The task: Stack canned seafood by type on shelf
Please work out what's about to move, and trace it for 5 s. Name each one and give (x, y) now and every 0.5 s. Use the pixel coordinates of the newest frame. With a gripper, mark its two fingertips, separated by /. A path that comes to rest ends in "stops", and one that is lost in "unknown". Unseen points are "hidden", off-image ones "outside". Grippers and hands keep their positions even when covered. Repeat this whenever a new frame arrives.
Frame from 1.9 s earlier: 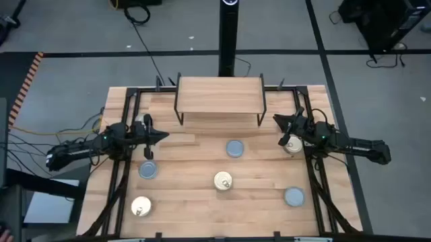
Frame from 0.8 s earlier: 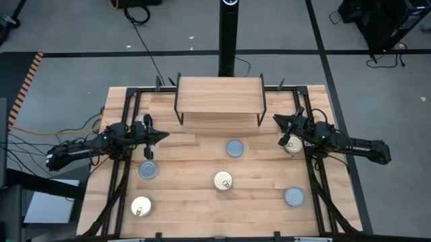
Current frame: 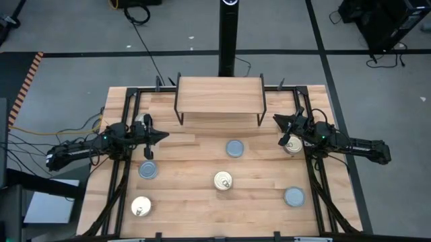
robot's left gripper: (169, 135)/(169, 135) (169, 135)/(169, 135) (169, 135)/(169, 135) (168, 136)/(168, 136) (174, 130)/(174, 131) (177, 121)/(177, 122) (181, 129)/(181, 129) (197, 150)/(197, 151) (215, 167)/(214, 170) (219, 169)/(219, 175) (217, 168)/(217, 172)

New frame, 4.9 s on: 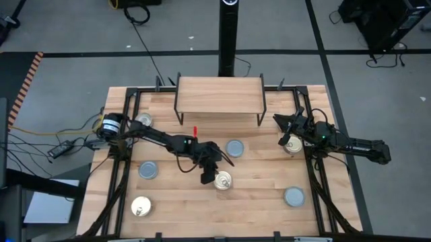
silver pull-tab can: (223, 181) (220, 177) (218, 176) (218, 177) (218, 178) (219, 179) (217, 177) (217, 172) (218, 166) (222, 151) (220, 122)
robot's left gripper: (217, 168)/(218, 173) (217, 165)/(217, 168) (217, 163)/(217, 166) (215, 164)/(215, 170) (215, 164)/(215, 168) (216, 167)/(216, 171) (217, 166)/(217, 166) (218, 163)/(218, 163) (219, 155)/(219, 155) (222, 143)/(222, 143) (215, 109)/(215, 109)

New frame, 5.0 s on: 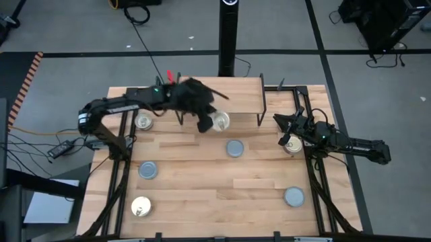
silver pull-tab can: (220, 122) (205, 99) (195, 84) (191, 83) (190, 83) (190, 82) hidden hidden hidden hidden (190, 81)
robot's left gripper: (215, 109)/(215, 109) (195, 80)/(195, 80) (188, 77)/(188, 77) (185, 74)/(185, 74) (184, 74)/(185, 74) (187, 72)/(189, 73) (199, 86)/(199, 86) (198, 90)/(198, 90) (197, 88)/(197, 88) (210, 89)/(210, 89) (215, 119)/(215, 119)

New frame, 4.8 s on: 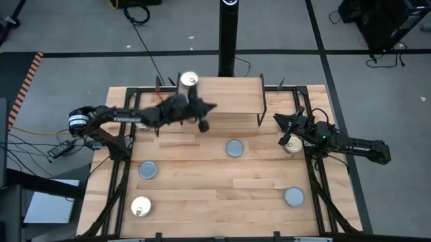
robot's left gripper: (217, 106)/(217, 106) (210, 128)/(210, 128) (209, 125)/(209, 126) (209, 127)/(209, 127) (209, 128)/(209, 128) (209, 130)/(210, 130) stops
robot's right gripper: (273, 116)/(274, 114) (275, 114)/(276, 112) (272, 116)/(272, 116) (259, 128)/(260, 125) (241, 142)/(247, 129) (229, 155)/(235, 139) (227, 157)/(233, 141) (230, 156)/(235, 141) (232, 155)/(236, 140) (232, 156)/(234, 139) (240, 150)/(240, 143)

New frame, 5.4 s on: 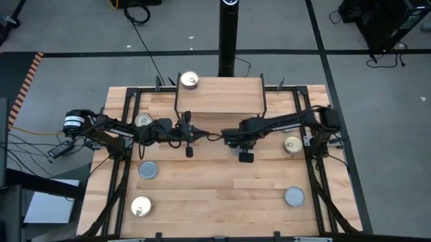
robot's right gripper: (245, 145)/(245, 144) (246, 150)/(247, 147) (237, 158)/(242, 144) (235, 156)/(239, 140) (237, 154)/(240, 139) (237, 153)/(240, 139) (234, 151)/(236, 140) (238, 147)/(239, 139) (246, 138)/(246, 138) (248, 140)/(248, 139) (242, 152)/(242, 150)

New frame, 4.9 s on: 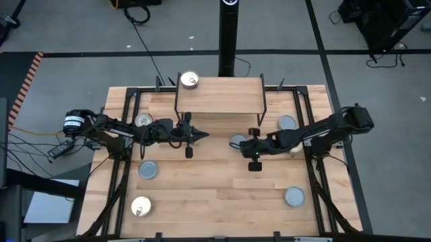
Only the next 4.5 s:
robot's left gripper: (209, 135)/(209, 135) (209, 135)/(209, 136) (209, 135)/(209, 136) (209, 135)/(209, 136) (209, 135)/(209, 136) (209, 145)/(209, 150) (221, 145)/(221, 155) stops

